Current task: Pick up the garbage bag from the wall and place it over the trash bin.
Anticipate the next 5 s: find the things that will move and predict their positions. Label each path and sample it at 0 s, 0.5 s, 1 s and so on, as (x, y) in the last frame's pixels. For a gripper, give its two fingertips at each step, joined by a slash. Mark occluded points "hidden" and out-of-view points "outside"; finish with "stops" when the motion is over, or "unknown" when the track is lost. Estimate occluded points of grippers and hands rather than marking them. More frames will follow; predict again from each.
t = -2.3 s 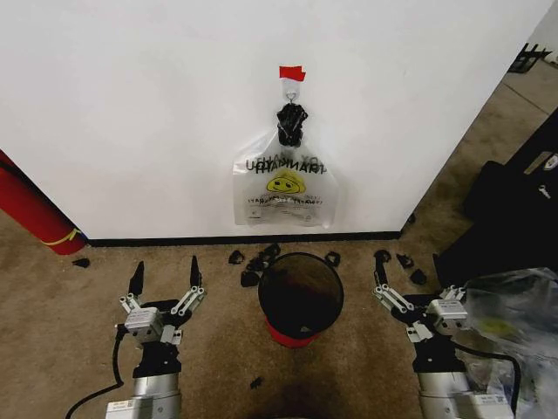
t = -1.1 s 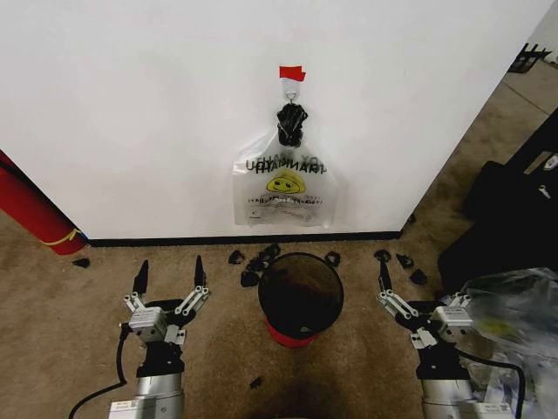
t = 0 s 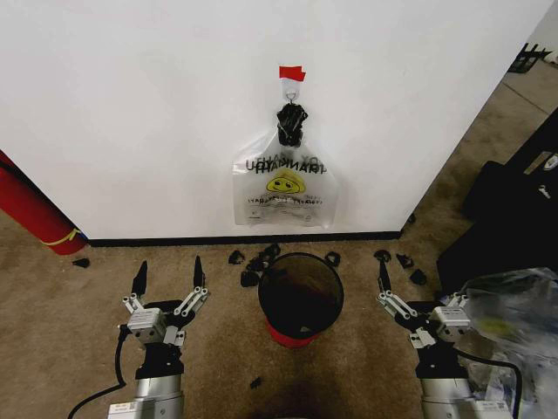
robot's left gripper: (146, 263)/(196, 258) (146, 265)/(195, 259) (146, 265)/(194, 259) (153, 266)/(198, 261) (139, 271)/(186, 264) (138, 274)/(185, 265) (133, 276)/(181, 267) (129, 274)/(179, 264) stops
robot's right gripper: (434, 264)/(386, 264) (427, 261)/(380, 262) (415, 258)/(372, 260) (389, 222)/(357, 224) (335, 177)/(310, 179) (304, 149)/(282, 146) (298, 144)/(276, 140) (291, 136)/(277, 133) (286, 134)/(284, 133) (289, 137)/(288, 137) (297, 160)/(297, 160)

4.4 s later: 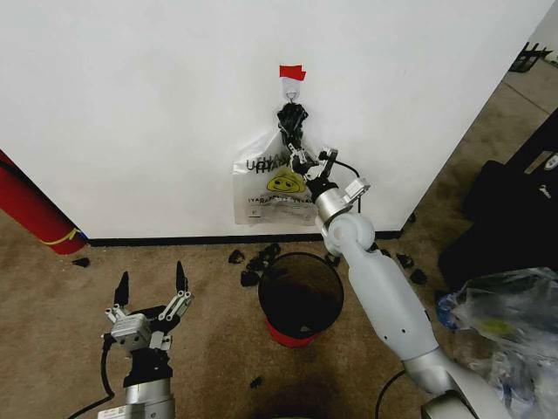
clear plastic bag with blue handles: (285, 179) (287, 180) (290, 185) (303, 185) (314, 192) (316, 195) (318, 199) (323, 208) (331, 217) (325, 209) (316, 200)
robot's left gripper: (127, 273)/(177, 263) (128, 272)/(178, 261) (130, 271)/(179, 261) (138, 270)/(185, 260) (144, 269)/(190, 261) (144, 268)/(190, 260) (142, 267)/(189, 259) (141, 268)/(189, 260) (141, 268)/(189, 260) (145, 261)/(193, 254) (209, 248)/(251, 253)
robot's right gripper: (288, 136)/(288, 136) (295, 155)/(295, 155) (301, 183)/(301, 183) (316, 205)/(316, 205) (332, 230)/(332, 230) (335, 244)/(335, 244) (339, 273)/(339, 273) (345, 303)/(344, 303) (350, 326)/(350, 326) (353, 298)/(353, 298) (347, 261)/(347, 261)

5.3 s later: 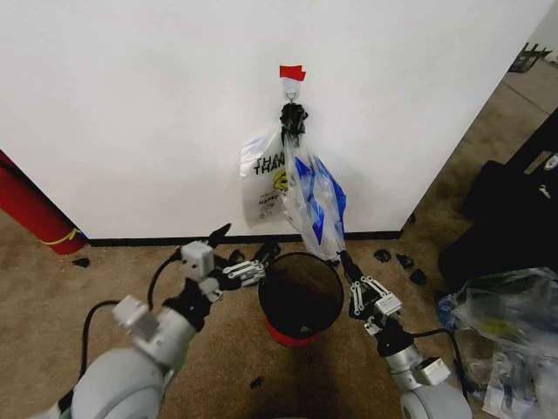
clear plastic bag with blue handles: (315, 200) (316, 200) (318, 199) (320, 199) (321, 198) (322, 198) (325, 199) (324, 199) (312, 198) (297, 197) (295, 196)
robot's left gripper: (226, 229)/(266, 240) (279, 204)/(319, 219) (329, 210)/(370, 222) (324, 202)/(360, 212) (315, 206)/(350, 216) (315, 208)/(340, 214) (322, 210)/(328, 211) (324, 206)/(324, 206) (312, 188)/(313, 188) (288, 182)/(288, 182) (284, 184)/(284, 184)
robot's right gripper: (344, 260)/(343, 260) (348, 260)/(348, 260) (354, 261)/(354, 261) (357, 261)/(356, 262) (358, 259)/(358, 260) (358, 259)/(358, 259) (356, 259)/(356, 259) (359, 259)/(358, 259) (367, 261)/(358, 264) (380, 244)/(370, 254) (371, 218)/(368, 223)

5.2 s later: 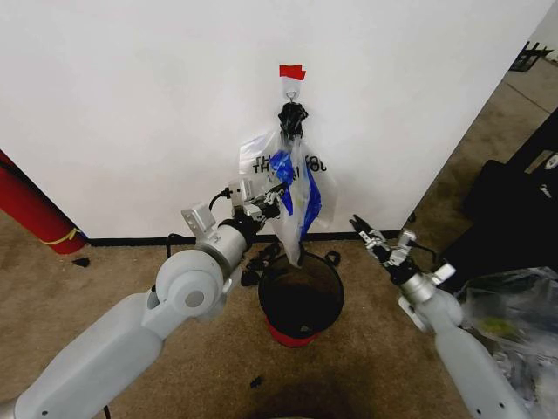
clear plastic bag with blue handles: (295, 196) (295, 197) (296, 198) (297, 197) (305, 197) (309, 203) (309, 220) (309, 234) (305, 237) (303, 251) (303, 258)
robot's left gripper: (284, 184)/(284, 184) (284, 188)/(284, 188) (285, 190)/(285, 190) (284, 185)/(284, 185) (272, 190)/(273, 190) (263, 205)/(263, 205) (263, 235)/(263, 235) (251, 239)/(252, 239) (234, 235)/(234, 235) (242, 237)/(242, 237) (254, 237)/(254, 237)
robot's right gripper: (354, 216)/(354, 222) (326, 206)/(325, 211) (316, 210)/(315, 212) (318, 210)/(318, 210) (343, 208)/(343, 208) (361, 214)/(361, 214) (374, 237)/(374, 237) (380, 244)/(380, 244) (374, 240)/(374, 240) (368, 245)/(368, 245) (363, 251)/(363, 251)

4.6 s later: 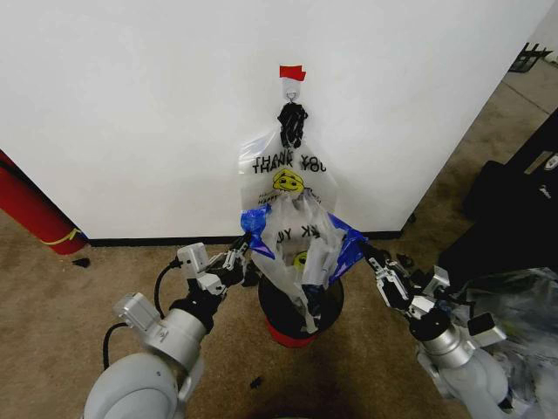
clear plastic bag with blue handles: (302, 251) (304, 260) (303, 268) (301, 275) (299, 281) (298, 288) (297, 295) (297, 298) (297, 302) stops
robot's left gripper: (247, 235)/(247, 235) (254, 238)/(254, 238) (260, 249)/(260, 249) (257, 273)/(258, 273) (245, 272)/(245, 272) (245, 291)/(245, 291) (240, 304)/(240, 304) (239, 317)/(239, 317) (240, 323)/(240, 323) stops
robot's right gripper: (364, 245)/(364, 245) (365, 252)/(365, 252) (361, 259)/(361, 259) (352, 288)/(352, 288) (354, 302)/(354, 302) (360, 315)/(360, 315) (362, 324)/(362, 324) (362, 321)/(362, 321) (359, 308)/(359, 308) (355, 297)/(355, 297) (357, 291)/(357, 292)

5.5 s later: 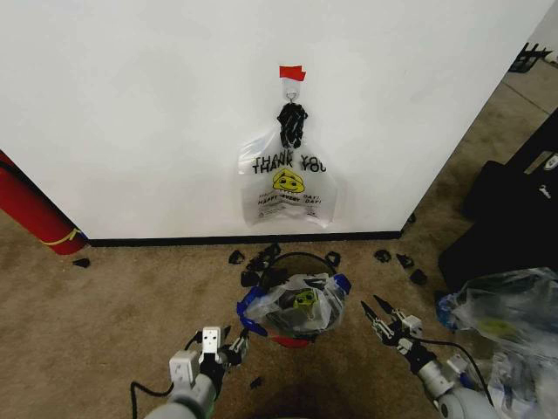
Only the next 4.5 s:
robot's left gripper: (230, 329)/(249, 329) (212, 312)/(249, 311) (220, 272)/(258, 277) (239, 256)/(272, 270) (272, 249)/(300, 268) (278, 243)/(301, 259) (281, 241)/(300, 259) (283, 247)/(297, 264) (293, 256)/(298, 263) (297, 262)/(298, 263)
robot's right gripper: (376, 299)/(365, 304) (419, 304)/(386, 310) (419, 305)/(376, 314) (439, 328)/(393, 331) (451, 345)/(402, 347) (452, 352)/(402, 354) (448, 351)/(399, 354) (449, 351)/(400, 354) (451, 350)/(402, 351) (453, 348)/(404, 349)

